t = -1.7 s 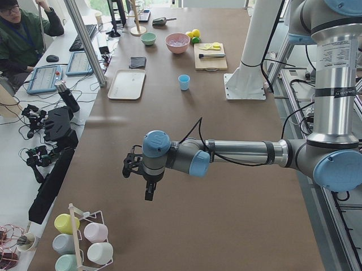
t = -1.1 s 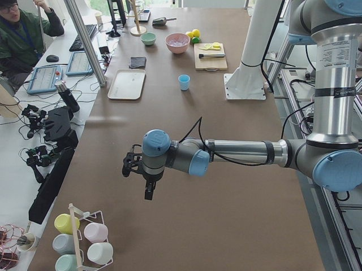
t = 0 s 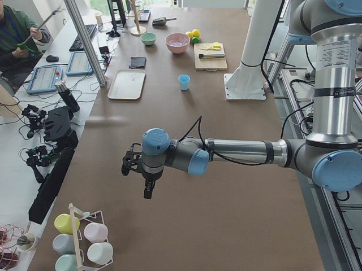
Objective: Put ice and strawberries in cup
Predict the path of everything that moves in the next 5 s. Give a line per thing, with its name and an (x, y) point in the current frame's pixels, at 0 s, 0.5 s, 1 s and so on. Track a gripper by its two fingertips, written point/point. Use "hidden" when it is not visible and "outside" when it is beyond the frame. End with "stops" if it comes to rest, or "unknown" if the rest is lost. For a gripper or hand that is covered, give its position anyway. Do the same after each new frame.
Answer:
robot's left gripper: (149, 195)/(153, 175) (148, 194)/(153, 174) (148, 194)/(153, 174) (148, 194)/(153, 175) (147, 192)/(152, 173) (148, 190)/(153, 171) (147, 188)/(152, 169) (143, 185)/(149, 166) stops
robot's right gripper: (175, 3)/outside (175, 3)/outside (176, 3)/outside (176, 3)/outside (176, 3)/outside (176, 3)/outside (176, 3)/outside (176, 2)/outside (173, 2)/outside (169, 10)/(169, 6) (168, 24)/(169, 19)

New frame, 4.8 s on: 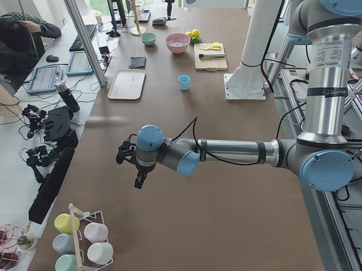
robot's right gripper: (168, 19)/(169, 14) (169, 32)/(171, 28) (172, 39)/(173, 34) (173, 42)/(174, 37) (174, 43)/(175, 38) (174, 43)/(175, 39) (175, 44)/(175, 40) (175, 44)/(176, 41) (174, 40)/(175, 38) (172, 38)/(173, 35) (173, 45)/(174, 43)

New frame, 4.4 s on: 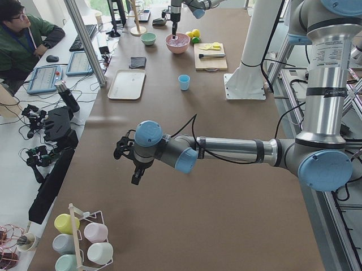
clear ice cube: (174, 38) (175, 45) (178, 53) (181, 62) (184, 70) hidden hidden hidden hidden hidden hidden
robot's left gripper: (137, 181)/(145, 163) (138, 182)/(146, 164) (139, 184)/(147, 165) (138, 187)/(145, 167) (139, 190)/(146, 170) (141, 193)/(147, 173) (142, 195)/(148, 175) (142, 196)/(148, 176) (142, 196)/(148, 175) (141, 194)/(148, 174) (141, 193)/(147, 173)
robot's right gripper: (173, 38)/(173, 35) (173, 44)/(174, 41) (177, 53)/(177, 51) (180, 65)/(181, 63) (183, 71)/(183, 69) (185, 74)/(185, 72) (184, 75)/(184, 73) (183, 76)/(184, 72) (179, 68)/(181, 63) (173, 53)/(175, 48) (175, 45)/(176, 40)

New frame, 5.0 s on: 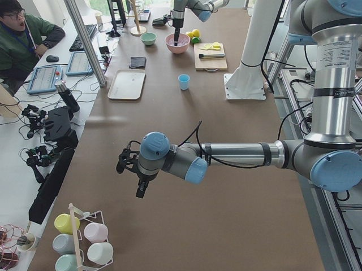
robot's left gripper: (141, 193)/(147, 173) (141, 193)/(147, 173) (141, 193)/(147, 173) (139, 191)/(146, 171) (138, 188)/(145, 169) (136, 183)/(144, 164) (135, 179)/(143, 160) (134, 178)/(142, 159) (132, 176)/(141, 157) stops
robot's right gripper: (175, 45)/(176, 40) (176, 39)/(176, 33) (175, 36)/(178, 31) (172, 35)/(177, 31) (172, 38)/(177, 34) (175, 42)/(179, 39) (175, 42)/(180, 40) stops

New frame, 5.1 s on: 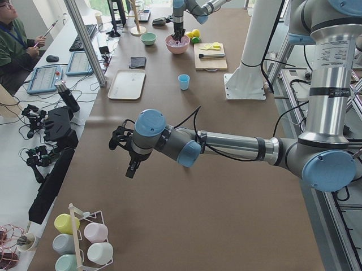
clear ice cube: (178, 42) (178, 47) (179, 52) (180, 57) (182, 64) (183, 72) (184, 76) hidden hidden hidden hidden
robot's left gripper: (131, 174)/(139, 155) (130, 174)/(138, 155) (130, 174)/(138, 155) (131, 177)/(140, 158) (132, 181)/(140, 162) (133, 184)/(140, 165) (133, 186)/(140, 166) (132, 183)/(140, 164) (141, 159)/(146, 141) (156, 153)/(159, 136) (165, 155)/(168, 140)
robot's right gripper: (177, 42)/(179, 41) (174, 39)/(176, 38) (174, 45)/(176, 44) (181, 57)/(183, 56) (186, 67)/(187, 65) (184, 73)/(185, 71) (183, 74)/(185, 73) (180, 71)/(184, 66) (173, 54)/(177, 49) (170, 42)/(172, 37) (169, 37)/(171, 31)

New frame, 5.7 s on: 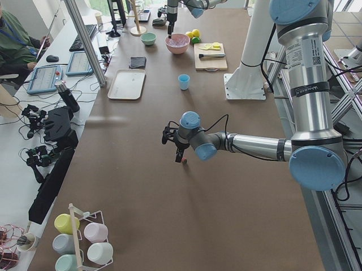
red strawberry: (184, 161) hidden hidden hidden hidden hidden hidden (173, 90) hidden hidden hidden
robot's left gripper: (177, 160)/(180, 146) (180, 165)/(183, 151) (182, 167)/(185, 154) (182, 166)/(185, 155) (182, 163)/(184, 157) (181, 155)/(182, 150) (172, 131)/(173, 125) (169, 97)/(170, 92) (180, 80)/(180, 75) stops

